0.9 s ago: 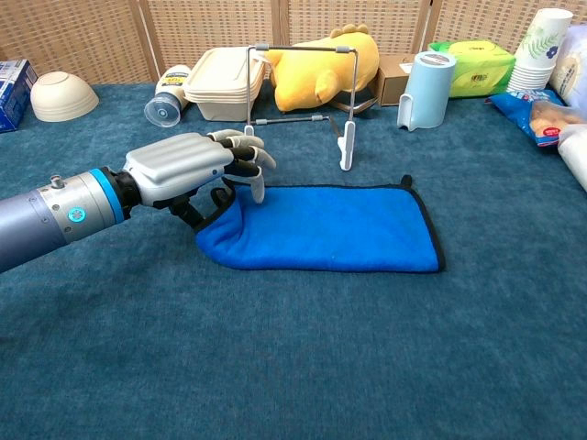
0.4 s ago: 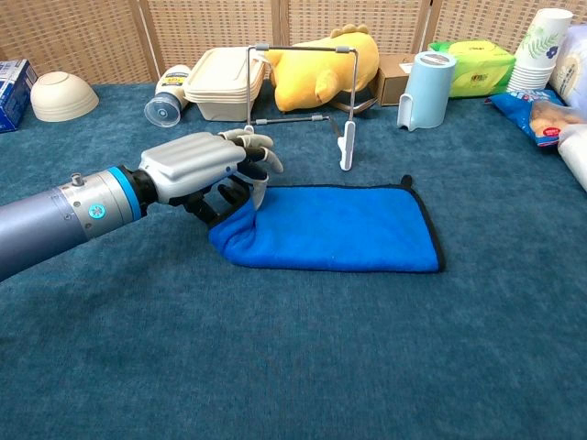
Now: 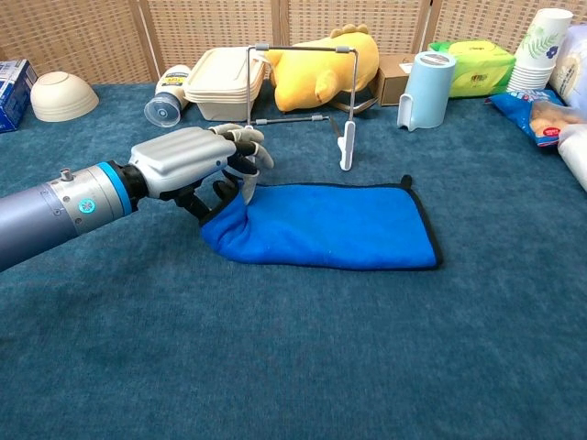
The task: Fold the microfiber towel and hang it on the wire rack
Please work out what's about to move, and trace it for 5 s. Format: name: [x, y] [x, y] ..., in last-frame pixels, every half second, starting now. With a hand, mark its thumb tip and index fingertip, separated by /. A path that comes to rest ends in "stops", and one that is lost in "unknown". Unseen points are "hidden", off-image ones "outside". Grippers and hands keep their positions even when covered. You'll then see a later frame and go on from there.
blue microfiber towel: [323, 225] [318, 215] [244, 125] [253, 39] [281, 23] [290, 33] [293, 40] [288, 63] [288, 91] [289, 97] [289, 96]
five-fingered robot hand: [240, 217]/[246, 203] [239, 188]/[245, 174] outside outside outside outside outside outside outside outside [172, 23]/[197, 0]

